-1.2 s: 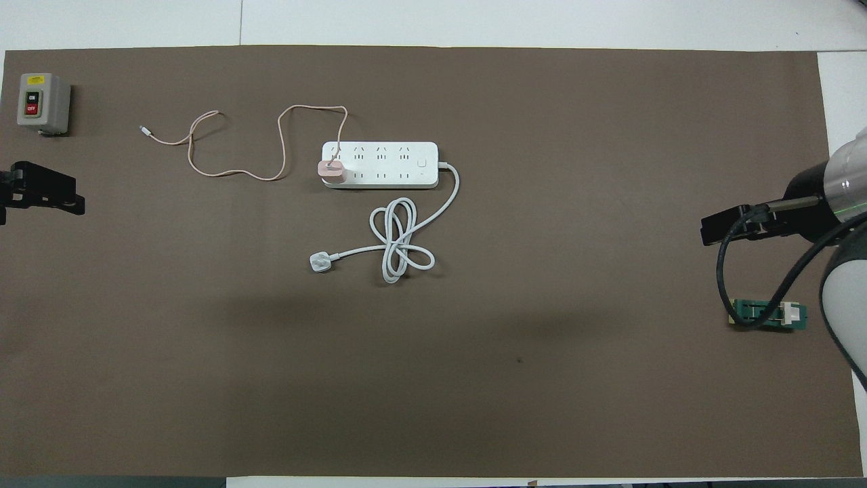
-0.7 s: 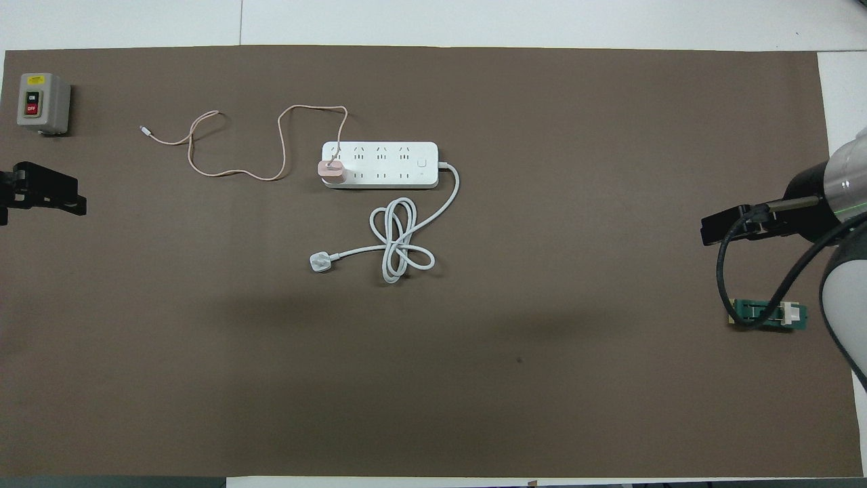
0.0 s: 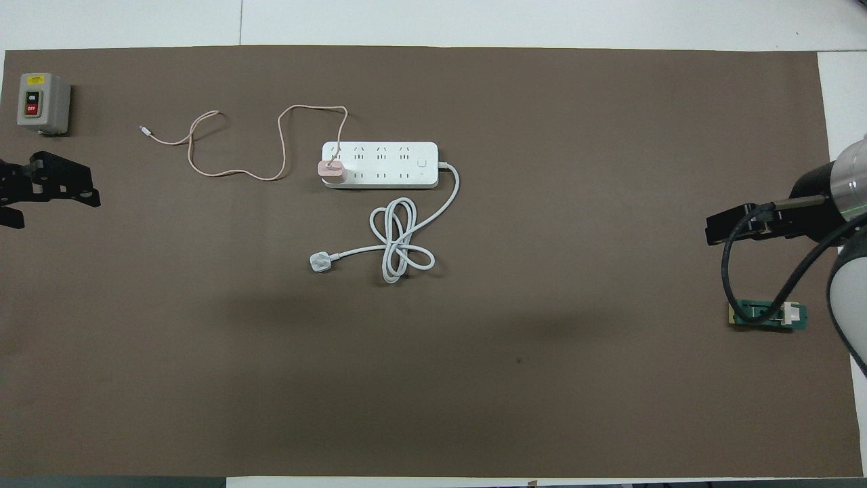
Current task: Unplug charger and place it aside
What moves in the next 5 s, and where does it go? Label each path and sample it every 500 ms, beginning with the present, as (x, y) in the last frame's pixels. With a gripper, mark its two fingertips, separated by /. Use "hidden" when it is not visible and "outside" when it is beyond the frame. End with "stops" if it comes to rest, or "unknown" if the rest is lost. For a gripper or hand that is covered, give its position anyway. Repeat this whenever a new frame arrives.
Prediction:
pink charger with cable: (331, 169) (331, 169) (331, 169) (331, 169) (331, 169) (331, 169) (331, 169) (327, 167) (277, 161) (161, 167) (101, 192)
robot's left gripper: (92, 198)/(20, 220) (187, 167)/(135, 207) (251, 137)/(230, 188) (282, 130)/(277, 179) (311, 142)/(309, 190) (326, 150)/(325, 197) (327, 163)/(326, 184) (326, 165)/(326, 180) (283, 149)/(282, 165) (151, 161)/(144, 177) (101, 190)/(89, 203)
robot's right gripper: (784, 229)/(712, 235) (696, 241)/(635, 217) (544, 233)/(512, 185) (457, 207)/(450, 157) (432, 196)/(427, 150) (420, 188)/(415, 144) (421, 186)/(415, 142) (420, 186)/(415, 144) (420, 186)/(415, 144) (420, 186)/(415, 142) (456, 164)/(447, 114)

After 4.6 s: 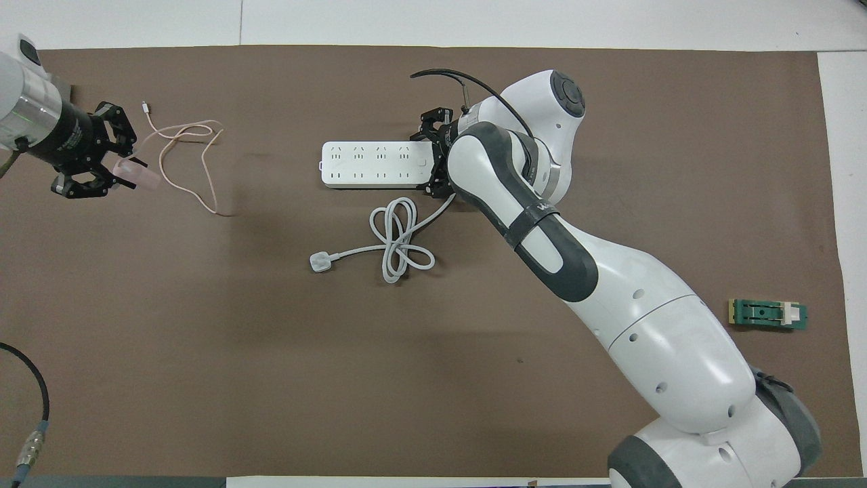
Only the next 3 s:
pink charger with cable: (131, 172) (94, 199) (141, 220) (171, 233) stops
robot's left gripper: (135, 168)/(126, 184) (100, 190)/(85, 207) (109, 174)/(65, 213) (81, 172)/(25, 202) (66, 224)/outside (81, 219)/(9, 229) (79, 217)/(8, 224)
robot's right gripper: (420, 185)/(414, 140) (483, 163)/(469, 112) (641, 167)/(588, 139) (750, 179)/(683, 181) (801, 223)/(728, 230) (813, 222)/(738, 231) (809, 224)/(734, 230)

